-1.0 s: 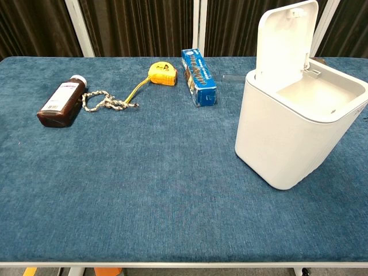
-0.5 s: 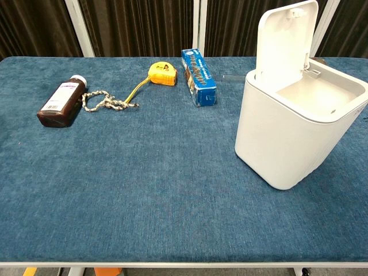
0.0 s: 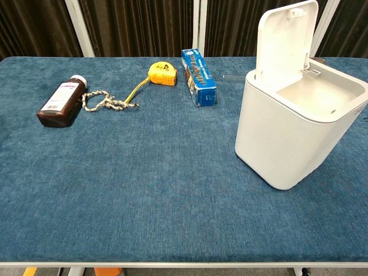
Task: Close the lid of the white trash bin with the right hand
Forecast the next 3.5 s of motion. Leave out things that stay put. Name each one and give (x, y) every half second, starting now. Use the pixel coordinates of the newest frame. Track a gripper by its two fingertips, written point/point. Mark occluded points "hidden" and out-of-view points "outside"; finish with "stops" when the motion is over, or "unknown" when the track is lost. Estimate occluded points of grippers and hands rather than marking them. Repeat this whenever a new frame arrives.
white trash bin lid: (285, 46) (285, 46) (285, 46) (292, 45) (306, 71) (309, 86) stops
right gripper: outside outside outside (283, 12)/(272, 2) (314, 59)/(302, 38) (327, 87)/(316, 63) (327, 88)/(319, 65) outside

